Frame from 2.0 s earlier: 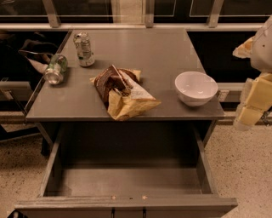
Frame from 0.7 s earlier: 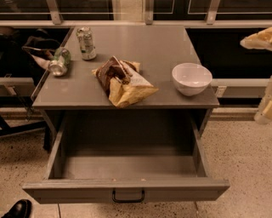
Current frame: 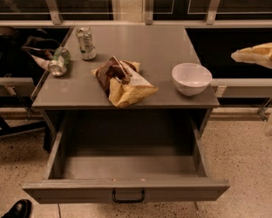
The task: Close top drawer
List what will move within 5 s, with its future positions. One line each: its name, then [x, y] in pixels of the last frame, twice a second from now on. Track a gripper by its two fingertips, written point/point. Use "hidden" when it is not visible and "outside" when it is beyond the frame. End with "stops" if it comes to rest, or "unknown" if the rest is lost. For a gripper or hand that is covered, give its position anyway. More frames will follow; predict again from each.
robot gripper: [232, 56]/[266, 133] [223, 61]/[259, 137] [225, 71]/[254, 149] [232, 86]/[247, 169] [245, 104]/[241, 192] [243, 114]/[236, 189] [238, 131]/[232, 174] [235, 142]/[233, 156] [229, 159]/[228, 165] [222, 170]/[221, 175] [216, 176]/[215, 181]

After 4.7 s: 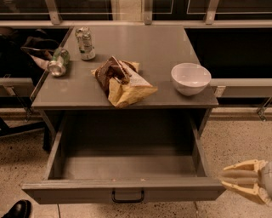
gray drawer with black handle: [128, 159] [128, 159] [128, 159] [128, 159] [128, 159] [128, 159] [128, 158] [128, 156] [128, 154] [128, 155] [128, 152]
robot gripper: [219, 173]/[219, 179] [214, 178]/[214, 183] [209, 182]/[208, 186] [203, 188]/[203, 191] [198, 194]/[198, 197] [194, 194]/[194, 197] [188, 194]/[187, 197] [181, 192]/[181, 195] [171, 185]/[171, 188] [171, 185]/[171, 188] [168, 177]/[168, 180]

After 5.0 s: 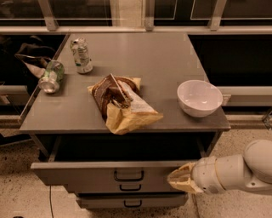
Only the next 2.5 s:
gray drawer with black handle: [128, 152] [128, 146] [128, 143] stops
robot gripper: [168, 177]/[168, 180] [166, 162]/[166, 165] [164, 156]/[164, 159] [168, 158]/[168, 161] [190, 166]/[190, 170] [189, 166]/[189, 170]

